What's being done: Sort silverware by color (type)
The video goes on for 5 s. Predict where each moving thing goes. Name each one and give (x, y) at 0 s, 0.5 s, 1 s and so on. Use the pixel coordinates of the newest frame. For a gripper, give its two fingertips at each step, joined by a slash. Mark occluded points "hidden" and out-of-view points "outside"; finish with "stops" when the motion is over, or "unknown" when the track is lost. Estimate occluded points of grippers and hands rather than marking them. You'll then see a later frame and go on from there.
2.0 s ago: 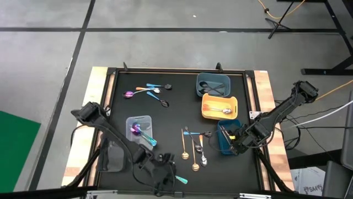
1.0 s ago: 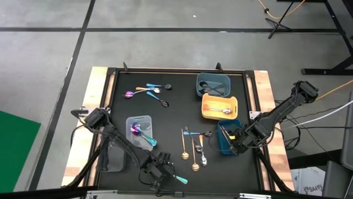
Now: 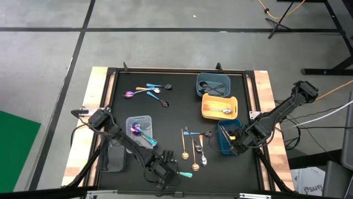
iridescent spoon with teal handle: (175, 172) (183, 166) (191, 159) (196, 154) (191, 152) (185, 150) (169, 144) (152, 139) (147, 139) (143, 138) (143, 137)
robot's left gripper: (174, 170)/(173, 171) (185, 165)/(185, 166) (195, 159)/(195, 159) (199, 153)/(199, 154) (201, 152)/(201, 153) (191, 149)/(191, 150) (162, 140)/(162, 141) (145, 136)/(144, 136) (143, 137)/(142, 138) (139, 137)/(139, 138) (139, 135)/(139, 136)
robot's right gripper: (231, 145)/(233, 143) (232, 146)/(234, 144) (232, 146)/(234, 144) (232, 146)/(234, 144) (232, 146)/(234, 144) (232, 146)/(234, 144) (232, 146)/(234, 144) (234, 150)/(235, 148) (228, 150)/(228, 148) (222, 148)/(222, 145) (222, 148)/(222, 145)

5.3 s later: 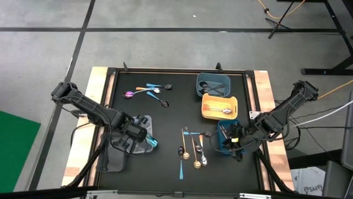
robot's left gripper: (140, 134)/(140, 135) (142, 139)/(142, 140) (143, 139)/(142, 140) (145, 138)/(143, 140) (146, 137)/(144, 139) (148, 140)/(147, 142) (159, 140)/(158, 142) (170, 140)/(170, 143) stops
robot's right gripper: (222, 148)/(222, 145) (222, 148)/(223, 145) (222, 148)/(223, 145) (222, 148)/(223, 145) (222, 148)/(223, 145) (218, 146)/(218, 142) (214, 151)/(213, 147) (207, 156)/(206, 152) (195, 140)/(195, 136) (198, 130)/(198, 127) (199, 132)/(199, 129)

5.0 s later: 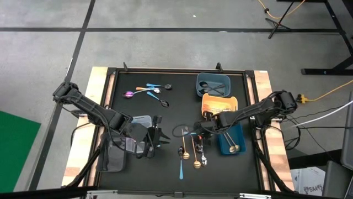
black spoon with blue handle: (197, 134) (197, 134) (197, 134) (197, 134) (196, 134) (196, 134) (196, 134) (196, 134) (196, 132) (193, 130) (190, 129)
robot's left gripper: (170, 140)/(170, 143) (170, 140)/(170, 143) (170, 140)/(170, 143) (170, 140)/(170, 143) (170, 140)/(170, 143) (170, 140)/(170, 143) (170, 140)/(170, 143) (170, 140)/(170, 143) (170, 140)/(170, 143) (171, 135)/(171, 138) (171, 131)/(171, 133)
robot's right gripper: (199, 132)/(199, 129) (200, 133)/(200, 130) (199, 134)/(200, 131) (199, 135)/(200, 132) (198, 135)/(198, 132) (195, 136)/(195, 133) (199, 135)/(199, 132) (199, 134)/(199, 133) (200, 133)/(200, 133) (199, 130)/(199, 130) (190, 127)/(190, 127)

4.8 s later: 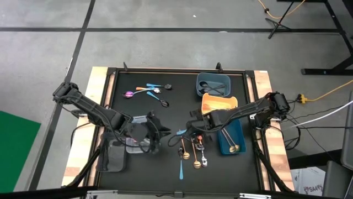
robot's left gripper: (171, 131)/(171, 133) (170, 132)/(171, 134) (172, 137)/(173, 139) (172, 138)/(173, 139) (173, 138)/(173, 139) (173, 138)/(173, 138) (173, 138)/(173, 138) stops
robot's right gripper: (194, 128)/(194, 128) (183, 130)/(183, 130) (175, 132)/(175, 132) stops

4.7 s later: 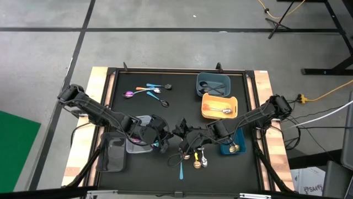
black spoon with blue handle: hidden hidden (164, 135) (140, 143) (118, 150) hidden hidden hidden hidden hidden hidden
robot's left gripper: (174, 136)/(174, 136) (174, 136)/(174, 136) (168, 136)/(168, 136) (138, 149)/(138, 149) (115, 155)/(115, 155) (110, 151)/(110, 151) (111, 149)/(111, 149) (113, 148)/(114, 148) (113, 149)/(115, 149) (110, 154)/(112, 155) (126, 159)/(127, 161)
robot's right gripper: (173, 133)/(173, 133) (173, 133)/(172, 132) (180, 135)/(179, 133) (188, 132)/(188, 130) (189, 134)/(188, 132) (189, 136)/(188, 134) (189, 141)/(189, 139) (190, 142)/(189, 140) (190, 142)/(189, 140) (201, 136)/(201, 133) (194, 138)/(194, 136)

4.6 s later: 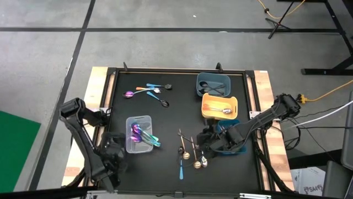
all-black spoon: (190, 142) (190, 142) (190, 142) (190, 142) (190, 142) (190, 142) (191, 140) (192, 139) (191, 138) (190, 137) (191, 133)
robot's left gripper: (111, 156)/(113, 157) (129, 158)/(131, 160) (138, 151)/(139, 152) (141, 147)/(142, 149) (141, 147)/(142, 149) (141, 147)/(142, 149) (141, 147)/(142, 149) (141, 148)/(143, 150) (142, 147)/(144, 149) (144, 145)/(146, 146) (147, 143)/(148, 144)
robot's right gripper: (200, 137)/(200, 134) (192, 138)/(193, 136) (190, 141)/(190, 139) (188, 141)/(188, 138) (188, 140)/(188, 138) (188, 140)/(188, 138) (188, 140)/(189, 137) (190, 137)/(191, 135) (190, 136)/(190, 136) (190, 136)/(190, 136) (183, 134)/(183, 134)

